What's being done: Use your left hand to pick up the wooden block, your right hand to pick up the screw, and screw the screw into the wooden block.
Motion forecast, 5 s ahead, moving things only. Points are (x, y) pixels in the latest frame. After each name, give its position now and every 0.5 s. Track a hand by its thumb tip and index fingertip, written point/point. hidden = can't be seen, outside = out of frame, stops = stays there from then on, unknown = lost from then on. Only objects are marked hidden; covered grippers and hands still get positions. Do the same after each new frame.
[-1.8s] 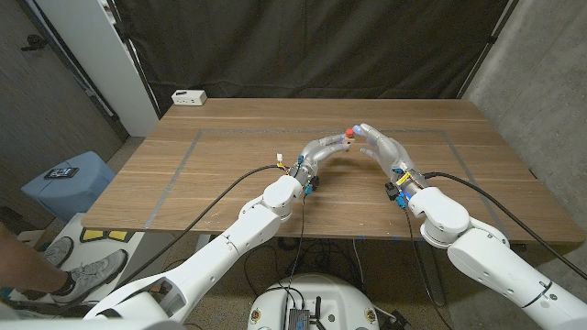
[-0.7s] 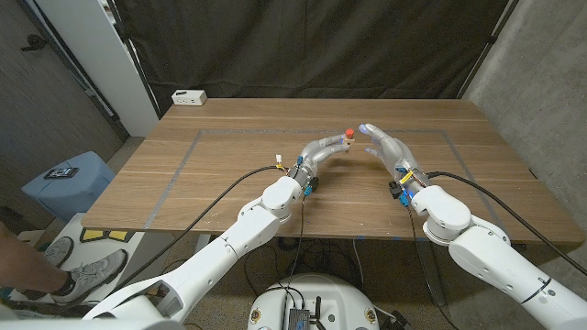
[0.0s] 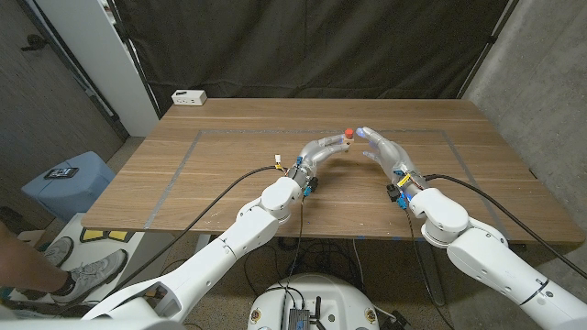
right robot hand: (364, 152)/(358, 131) (362, 154)/(356, 132) (361, 154)/(355, 132) (360, 155)/(354, 133) (358, 155)/(353, 133) (356, 155)/(352, 133) (354, 156)/(350, 134) (353, 156)/(348, 135) (352, 156)/(347, 135) (353, 154)/(348, 133) (356, 152)/(351, 132)

